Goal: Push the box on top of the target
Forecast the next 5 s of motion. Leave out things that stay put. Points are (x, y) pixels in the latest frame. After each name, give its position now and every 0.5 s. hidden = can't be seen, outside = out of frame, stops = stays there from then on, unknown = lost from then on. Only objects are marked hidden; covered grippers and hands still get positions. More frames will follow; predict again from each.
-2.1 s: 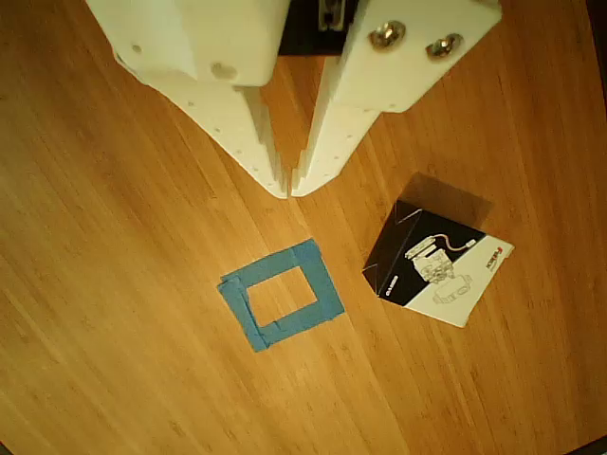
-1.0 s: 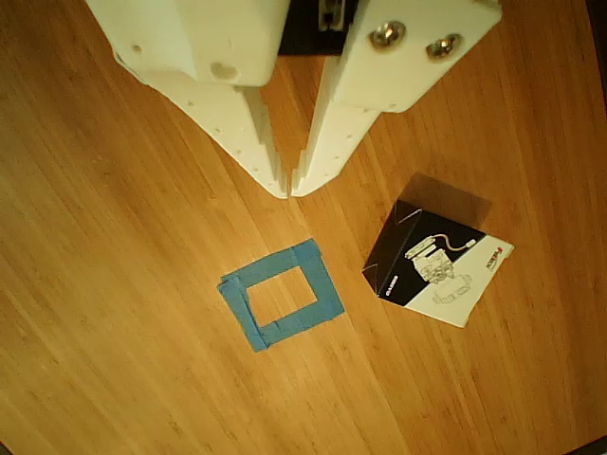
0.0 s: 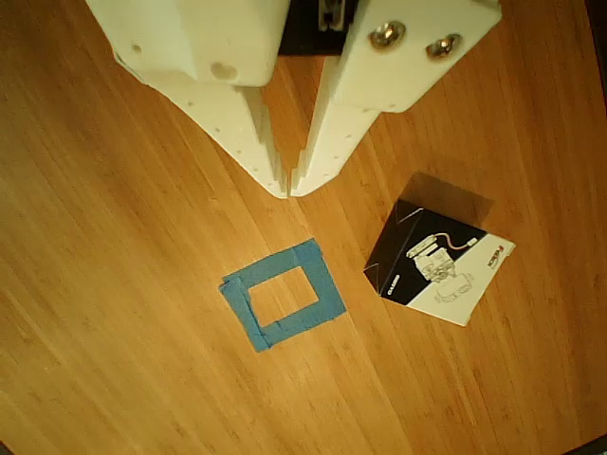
black and white cardboard box: (437, 262) (452, 252) (425, 236) (373, 224) (318, 214) (303, 159) (305, 129) (305, 114) (306, 109) (308, 111) (314, 113)

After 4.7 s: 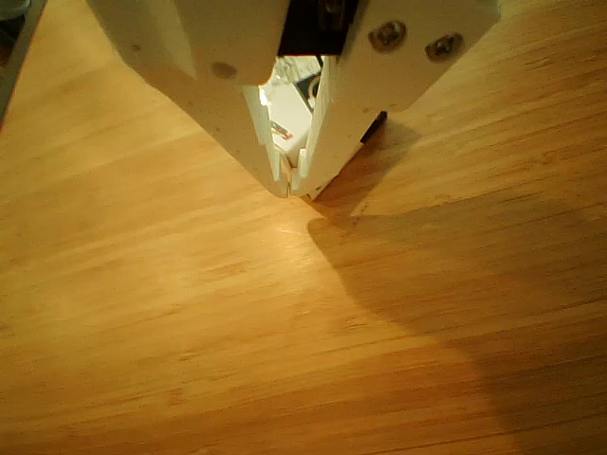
black and white cardboard box: (308, 112) (318, 114) (328, 116) (338, 118) (316, 129) (295, 140) (290, 148) (295, 147) (295, 160) (291, 184) (287, 208)

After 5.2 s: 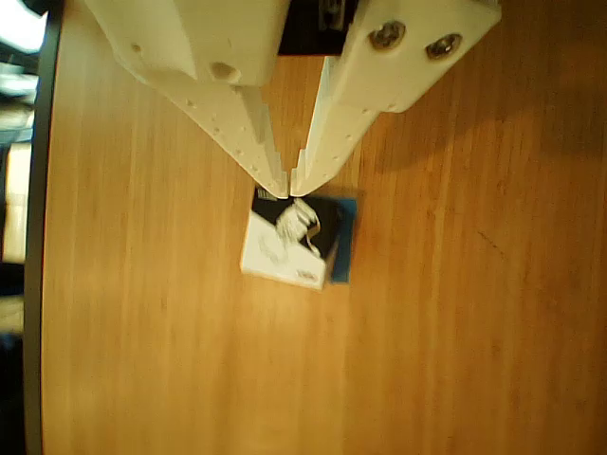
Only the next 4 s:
black and white cardboard box: (290, 237) (298, 288) (284, 292) (300, 314) (309, 317) (304, 318) stops

